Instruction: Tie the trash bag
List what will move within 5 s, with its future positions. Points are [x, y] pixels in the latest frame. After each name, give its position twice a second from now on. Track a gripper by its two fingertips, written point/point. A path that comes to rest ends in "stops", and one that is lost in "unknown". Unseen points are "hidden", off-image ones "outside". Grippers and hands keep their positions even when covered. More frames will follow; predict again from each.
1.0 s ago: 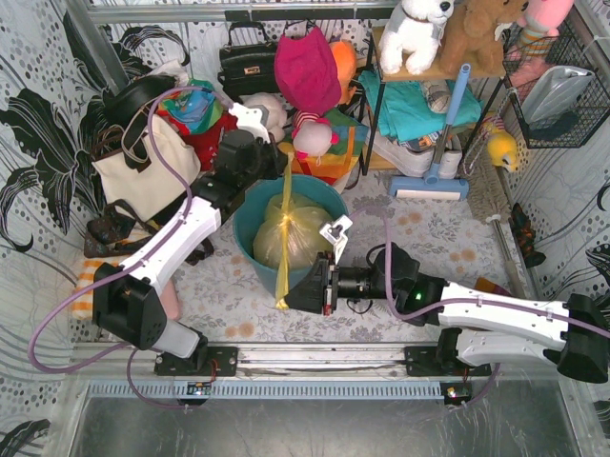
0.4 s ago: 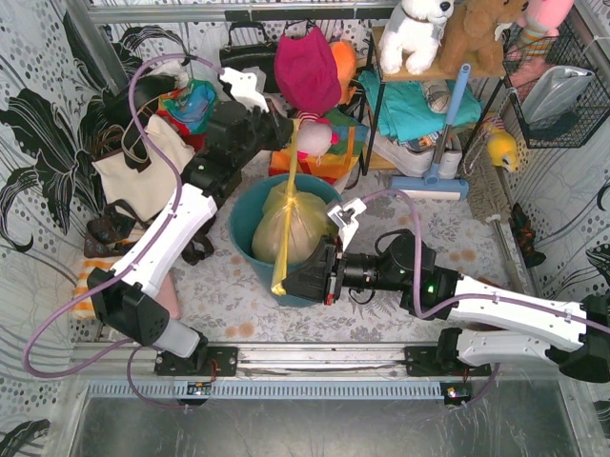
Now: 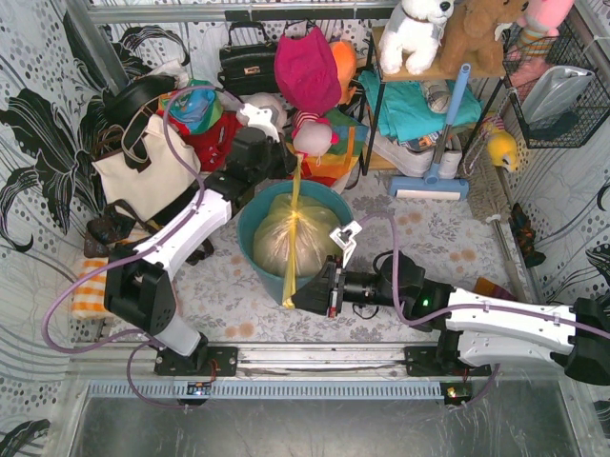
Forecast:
robot's left gripper: [294, 156]/[294, 156] [293, 135]/[293, 135] [302, 139]/[302, 139] [323, 209]/[323, 209] [310, 207]/[313, 212] [237, 158]/[260, 167] [190, 178]/[230, 176] [172, 212]/[206, 197] [176, 247]/[205, 232] [188, 228]/[219, 219] [194, 220]/[225, 215]
robot's right gripper: [285, 304]/[285, 304] [279, 282]/[279, 282] [292, 207]/[292, 207] [331, 171]/[331, 171] [321, 166]/[321, 166] [322, 171]/[332, 169] [358, 169]/[388, 166] [417, 198]/[455, 204] [445, 246]/[477, 255] [431, 224]/[463, 230] [425, 224]/[457, 226]

